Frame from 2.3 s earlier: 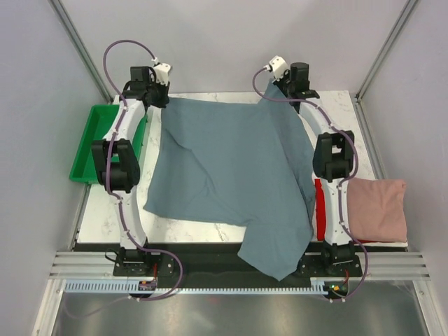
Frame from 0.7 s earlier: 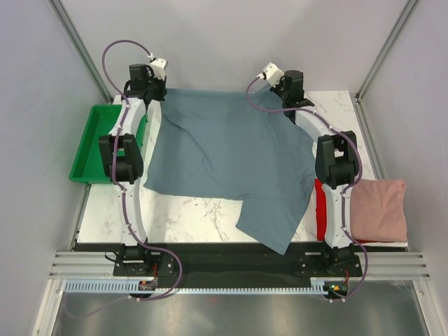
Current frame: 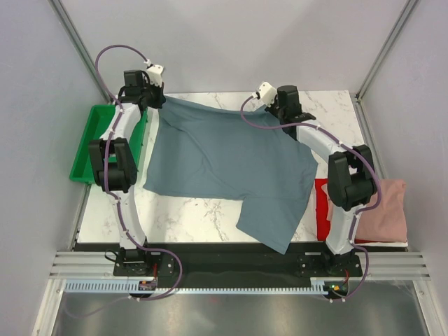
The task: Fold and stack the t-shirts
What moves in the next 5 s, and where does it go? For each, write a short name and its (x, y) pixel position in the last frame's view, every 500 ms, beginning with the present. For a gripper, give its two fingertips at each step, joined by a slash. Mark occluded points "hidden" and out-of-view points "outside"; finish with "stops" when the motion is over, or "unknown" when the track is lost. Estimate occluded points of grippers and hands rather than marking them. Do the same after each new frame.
blue-grey t-shirt: (236, 166) (236, 170) (237, 174) (237, 174) (237, 174) (237, 174) (237, 174) (237, 174) (237, 174) (238, 171) (245, 155)
robot's left gripper: (164, 100)/(164, 100) (161, 111)/(161, 111) (154, 130)/(159, 132) (155, 103)/(159, 105) (165, 129)/(168, 130) (168, 132)/(170, 132) (169, 133)/(171, 133) (171, 133)/(173, 133) (171, 129)/(173, 130) (170, 132)/(173, 133) (169, 118)/(174, 120)
robot's right gripper: (285, 106)/(285, 106) (281, 120)/(281, 120) (276, 151)/(278, 149) (285, 120)/(289, 118) (273, 144)/(277, 140) (277, 153)/(283, 148) (278, 155)/(283, 151) (290, 161)/(292, 159) (291, 141)/(294, 139) (294, 132)/(297, 130) (294, 114)/(300, 110)

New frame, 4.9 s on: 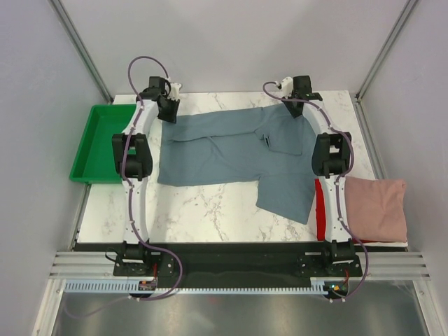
robot's left gripper: (171, 121)/(175, 122) (160, 122)/(169, 121) (165, 139)/(173, 138) (156, 133)/(165, 131) (191, 123)/(196, 122) (224, 139)/(229, 139) (218, 148)/(224, 148) stops
robot's right gripper: (295, 114)/(299, 110) (285, 104)/(293, 96) (264, 140)/(268, 136) (255, 152)/(259, 147) (279, 135)/(285, 129) (303, 143)/(309, 139) (300, 155)/(304, 154) (297, 155)/(301, 154) (299, 154)/(299, 154) (307, 150)/(307, 150) (307, 153)/(311, 151)

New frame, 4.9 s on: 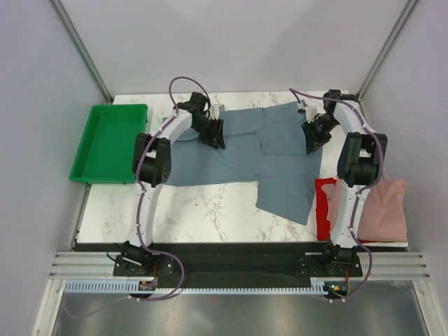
blue-grey t-shirt: (245, 155) (245, 155) (245, 155) (245, 155) (245, 155) (245, 155) (245, 155) (245, 155) (245, 155) (247, 148) (248, 145)
robot's left gripper: (218, 147)/(224, 148) (180, 118)/(189, 119) (160, 135)/(168, 133) (159, 138)/(167, 135) (166, 139)/(167, 139) (163, 127)/(163, 127) (165, 143)/(166, 143) (160, 127)/(164, 128) (173, 138)/(176, 138) (176, 127)/(179, 128) (173, 119)/(179, 121)
robot's right gripper: (307, 153)/(310, 151) (309, 130)/(314, 128) (284, 127)/(289, 123) (281, 128)/(286, 124) (280, 129)/(285, 126) (280, 134)/(285, 131) (281, 138)/(286, 134) (284, 136)/(289, 132) (294, 128)/(299, 125) (299, 121)/(304, 118) (303, 123)/(309, 119)

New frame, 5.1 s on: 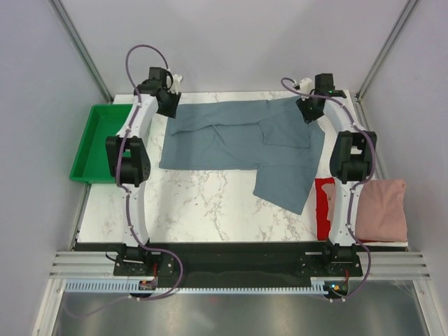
blue-grey t-shirt: (248, 145) (248, 145) (248, 145) (248, 145) (248, 145) (248, 145) (248, 144) (248, 144) (248, 143) (247, 138) (246, 131)
robot's left gripper: (168, 115)/(174, 117) (156, 128)/(163, 130) (162, 144)/(169, 145) (160, 148)/(167, 149) (157, 147)/(165, 149) (154, 157)/(161, 159) (155, 163)/(164, 165) (159, 162)/(165, 163) (163, 165)/(163, 165) (163, 156)/(163, 156) (162, 140)/(162, 140)
robot's right gripper: (306, 121)/(313, 117) (310, 159)/(314, 150) (308, 212)/(304, 202) (300, 214)/(296, 205) (301, 218)/(297, 210) (299, 209)/(299, 209) (301, 201)/(301, 201) (303, 201)/(303, 201) (302, 200)/(302, 200) (311, 162)/(311, 162) (316, 137)/(316, 137)

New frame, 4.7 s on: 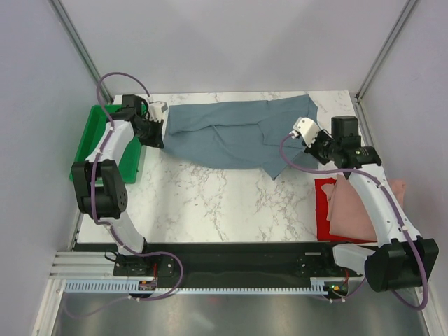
blue-grey t-shirt: (246, 135) (245, 128) (244, 127) stops
robot's left gripper: (162, 146)/(162, 146) (162, 132)/(162, 132) (164, 121)/(164, 121) (162, 120)/(162, 120) (156, 112)/(162, 113) (184, 126)/(188, 127) (186, 136)/(191, 138) (186, 136)/(191, 138) (187, 136)/(192, 138) (186, 136)/(192, 138) (178, 126)/(185, 135)
robot's right gripper: (312, 150)/(312, 150) (316, 125)/(316, 125) (309, 109)/(309, 109) (302, 92)/(302, 92) (290, 102)/(298, 96) (278, 105)/(288, 98) (272, 109)/(281, 103) (272, 110)/(277, 106) (273, 109)/(273, 109) (253, 99)/(260, 94) (265, 86)/(274, 80)

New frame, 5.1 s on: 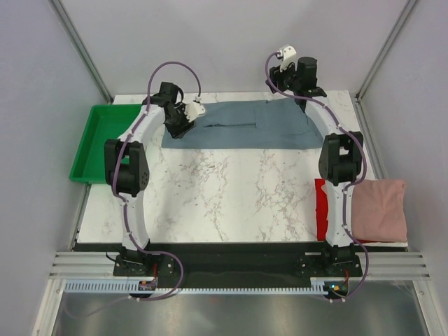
blue-grey t-shirt: (244, 125) (244, 125) (242, 129) (234, 142) (226, 154) (221, 163) (220, 165) (220, 165) (220, 165) (226, 165) (233, 167)
robot's left gripper: (177, 128)/(182, 137) (177, 144)/(180, 152) (176, 154)/(176, 154) (174, 178)/(174, 178) (183, 201)/(183, 201) (209, 217)/(209, 222) (211, 206)/(212, 209) (208, 213)/(208, 215) (217, 214)/(217, 216) (245, 213)/(246, 215) (259, 218)/(259, 221)
robot's right gripper: (266, 82)/(275, 76) (264, 94)/(273, 88) (269, 98)/(278, 92) (274, 122)/(281, 116) (262, 130)/(267, 123) (242, 122)/(248, 114) (253, 105)/(261, 98) (254, 129)/(261, 123) (252, 133)/(258, 127) (248, 128)/(254, 122) (249, 128)/(254, 122)

